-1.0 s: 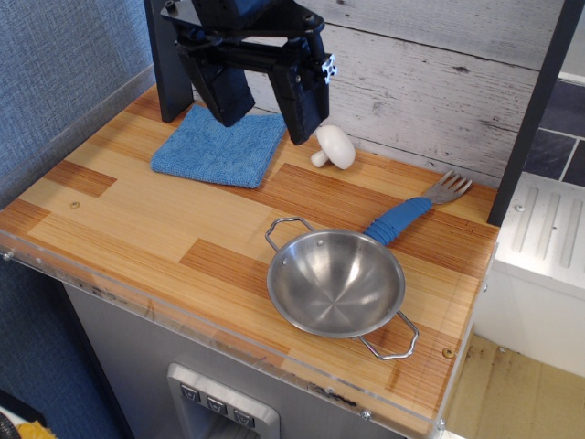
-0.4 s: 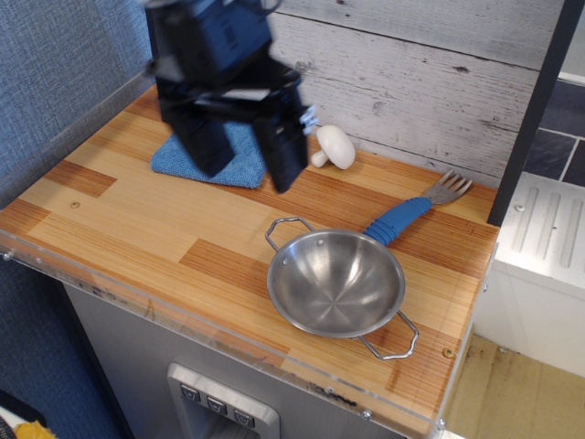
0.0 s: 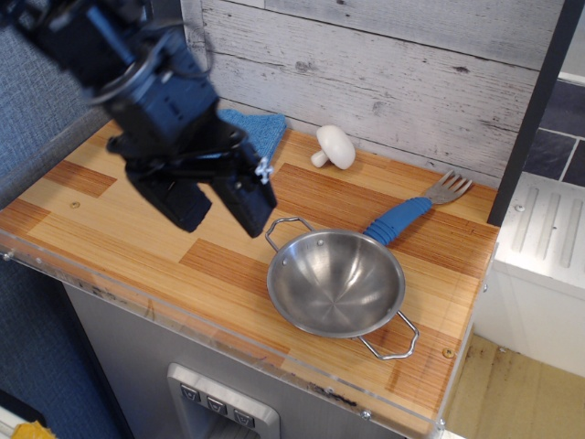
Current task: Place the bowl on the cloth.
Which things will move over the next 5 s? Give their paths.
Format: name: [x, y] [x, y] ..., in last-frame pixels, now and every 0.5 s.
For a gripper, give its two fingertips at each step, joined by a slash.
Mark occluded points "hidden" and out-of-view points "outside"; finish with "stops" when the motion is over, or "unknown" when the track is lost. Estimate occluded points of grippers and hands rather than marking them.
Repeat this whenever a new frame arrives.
steel bowl with two handles: [336, 284] [336, 284] [336, 284] [361, 293] [369, 286] [354, 255] [287, 193] [234, 157] [208, 144] [208, 134] [210, 136]
black robot gripper: [195, 226]/[256, 234] [209, 268]/[264, 264] [277, 284]/[329, 273] [304, 296]/[335, 291] [313, 290]/[330, 288] [297, 261]/[309, 259] [232, 208]/[244, 204] [184, 178]/[195, 171] [165, 167]/[175, 160] [168, 157]/[178, 150] [170, 160]/[188, 148]

